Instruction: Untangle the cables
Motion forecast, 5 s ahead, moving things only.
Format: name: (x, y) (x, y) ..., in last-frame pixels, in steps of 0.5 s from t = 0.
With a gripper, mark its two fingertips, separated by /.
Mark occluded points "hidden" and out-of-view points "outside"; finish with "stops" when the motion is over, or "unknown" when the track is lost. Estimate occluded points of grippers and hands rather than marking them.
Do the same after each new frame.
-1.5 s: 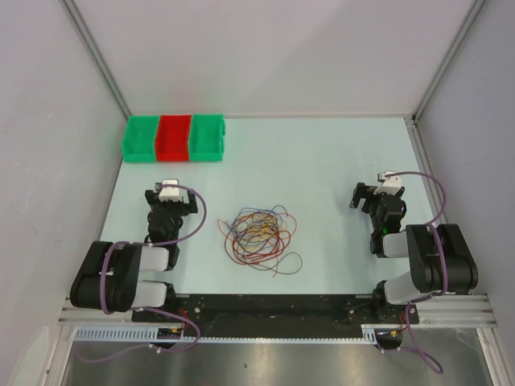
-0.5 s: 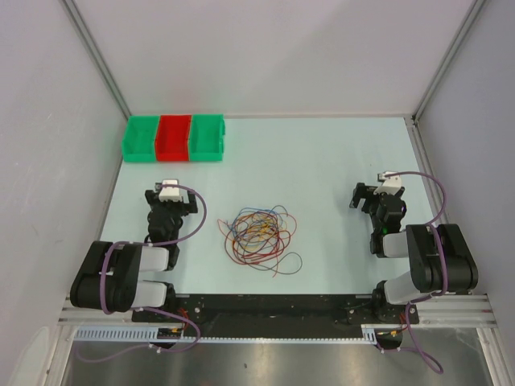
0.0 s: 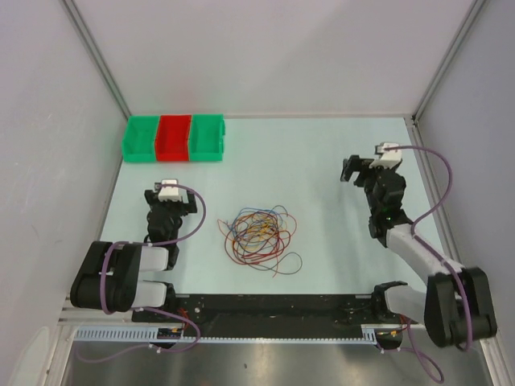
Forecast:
robot's left gripper: (163, 190)/(190, 189) (148, 149)/(175, 141) (168, 202)/(190, 188) (209, 208)/(232, 198) (237, 220)/(250, 205) (251, 216)/(260, 202) (257, 204)/(258, 203) (252, 206)/(256, 200) (246, 206)/(254, 194) (249, 216)/(255, 205) (255, 201)/(255, 201)
robot's right gripper: (347, 159)/(374, 161) (328, 168)/(349, 176) (306, 182)/(327, 189) (301, 200)/(325, 206) (299, 212)/(322, 217) (296, 209)/(318, 214) stops

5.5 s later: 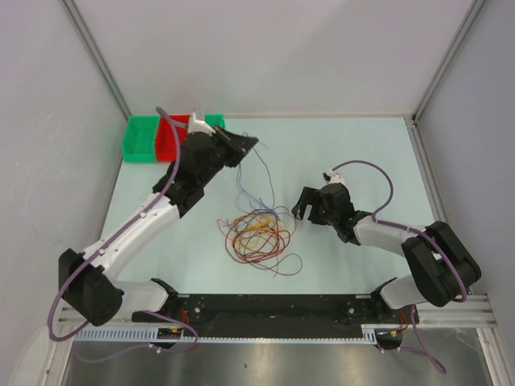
thin blue cable: (256, 182) (248, 147) (251, 167) (248, 172) (243, 167) (236, 166) (228, 168) (220, 150) (220, 110) (204, 85) (166, 66)
thin blue cable: (257, 216) (250, 205) (249, 213) (248, 216) (247, 214) (246, 214) (245, 215) (249, 207) (261, 190) (273, 189) (287, 204)
robot's left gripper: (256, 140)/(256, 140) (262, 92)/(262, 92) (262, 159)/(262, 159) (255, 146)/(255, 146) (240, 133)/(240, 133) (234, 132)/(234, 132) (227, 130)/(227, 130) (199, 94)/(199, 94) (185, 39)/(185, 39) (181, 26)/(181, 26) (141, 1)/(141, 1)
robot's right gripper: (293, 210)/(315, 214) (293, 210)/(315, 214) (288, 203)/(307, 200) (265, 226)/(283, 220) (247, 230)/(265, 224) (221, 218)/(237, 212) (224, 213)/(224, 213) (243, 226)/(243, 226) (267, 226)/(267, 226) (291, 219)/(291, 219) (303, 221)/(303, 221)

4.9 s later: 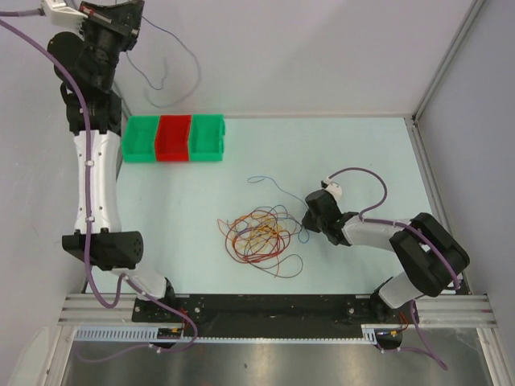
thin blue cable: (163, 62) (175, 75) (172, 89) (186, 100) (193, 104) (198, 107) (205, 111) (208, 111) (210, 110) (205, 113) (198, 117)
thin blue cable: (285, 206) (294, 200) (301, 200) stops
robot's left gripper: (142, 0)/(142, 0) (155, 23)/(155, 23) (168, 49)/(168, 49) (172, 50)/(172, 50) (183, 61)/(183, 61) (195, 72)/(195, 72) (203, 71)/(203, 71) (203, 66)/(203, 66) (203, 67)/(203, 67) (201, 74)/(201, 74) (187, 82)/(187, 82)
robot's right gripper: (304, 221)/(304, 221) (308, 214)/(308, 214) (316, 216)/(316, 216) (314, 217)/(314, 217) stops

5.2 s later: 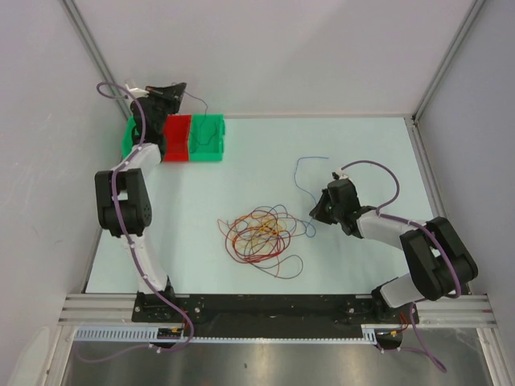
thin blue cable: (196, 120) (204, 124) (208, 128) (207, 132) (206, 134) stops
robot's left gripper: (184, 84)/(184, 84) (193, 90)/(193, 90) (208, 98)/(208, 98) (198, 110)/(198, 110) (195, 121)/(195, 121) (220, 113)/(220, 113) (217, 126)/(217, 126) (215, 129)/(219, 126) (208, 136)/(218, 128) (197, 125)/(209, 116) (197, 143)/(214, 138)

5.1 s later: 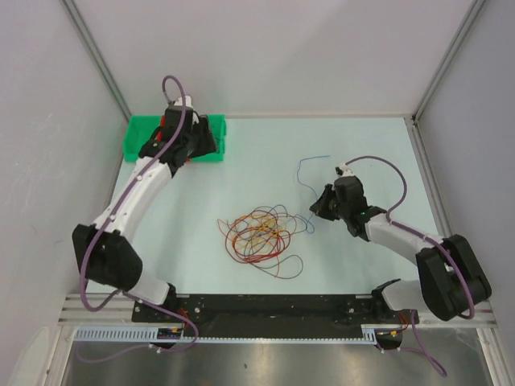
thin blue cable: (306, 198) (300, 175) (290, 110) (265, 144) (257, 159) (249, 164) (245, 165) (242, 152) (223, 133) (203, 116) (207, 114)
robot's left gripper: (197, 148)/(214, 144) (205, 168)/(222, 168) (199, 165)/(215, 170) (193, 151)/(212, 165) (220, 151)/(236, 166) (239, 153)/(246, 158) (240, 147)/(240, 147) (232, 127)/(232, 127) (203, 107)/(203, 107) (189, 90)/(189, 90) (196, 85)/(196, 85)
robot's right gripper: (312, 208)/(312, 208) (297, 148)/(297, 148) (270, 84)/(270, 84) (251, 124)/(251, 124) (244, 131)/(244, 131) (241, 136)/(241, 136) (235, 138)/(253, 138) (285, 163)/(305, 168) (304, 202)/(321, 205) (302, 216)/(315, 218) (304, 212)/(316, 214)

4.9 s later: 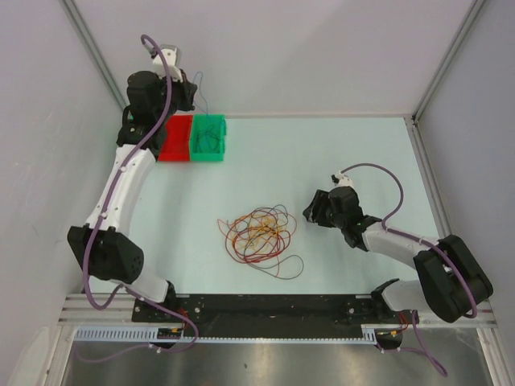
thin blue cable: (205, 114) (212, 114) (210, 111) (208, 114) (206, 122) (204, 128) (206, 134) (207, 136) (206, 135) (207, 129) (208, 129)
robot's left gripper: (195, 86)/(195, 86) (198, 87)/(198, 87) (198, 79)/(198, 79) (196, 88)/(196, 88) (196, 104)/(196, 104) (187, 107)/(187, 107) (193, 118)/(193, 118) (203, 129)/(203, 129) (181, 122)/(181, 122) (194, 122)/(194, 122) (202, 128)/(202, 128)

